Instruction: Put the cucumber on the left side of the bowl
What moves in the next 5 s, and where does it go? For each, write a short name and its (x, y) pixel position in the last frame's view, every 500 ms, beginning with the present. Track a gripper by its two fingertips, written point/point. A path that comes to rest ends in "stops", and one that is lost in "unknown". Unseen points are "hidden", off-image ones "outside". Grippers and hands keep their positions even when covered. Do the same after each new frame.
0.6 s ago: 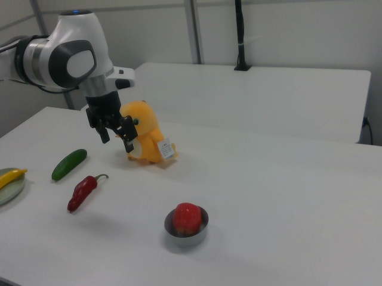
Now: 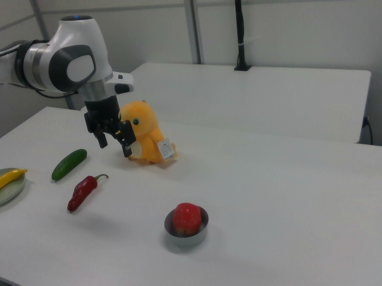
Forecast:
green cucumber: (69, 164) (69, 164) (69, 164) (69, 164) (69, 164) (69, 164) (70, 162) (78, 161) (88, 161) (110, 176) (132, 191)
gripper: (128, 155)/(106, 147) (119, 153)/(97, 146) (100, 151)/(82, 142) (89, 150)/(74, 139) (74, 157)/(60, 147) (76, 167)/(62, 159) (75, 164)/(68, 160) (80, 150)/(73, 146) (93, 161)/(82, 162) (120, 167)/(107, 168) (141, 193)/(128, 192)

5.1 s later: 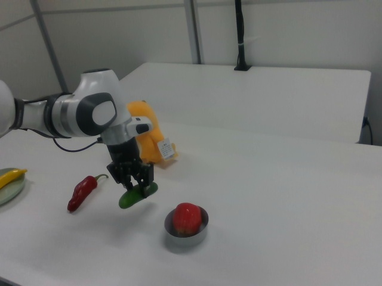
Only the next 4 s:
green cucumber: (138, 195) (147, 207) (154, 216) (152, 217) stops
gripper: (146, 196)/(133, 195) (155, 204)/(142, 203) (161, 203)/(139, 201) (162, 189)/(138, 185) (134, 138)/(112, 130) (120, 117)/(97, 109) (124, 126)/(101, 118) (126, 128)/(103, 120) (127, 130)/(103, 121)

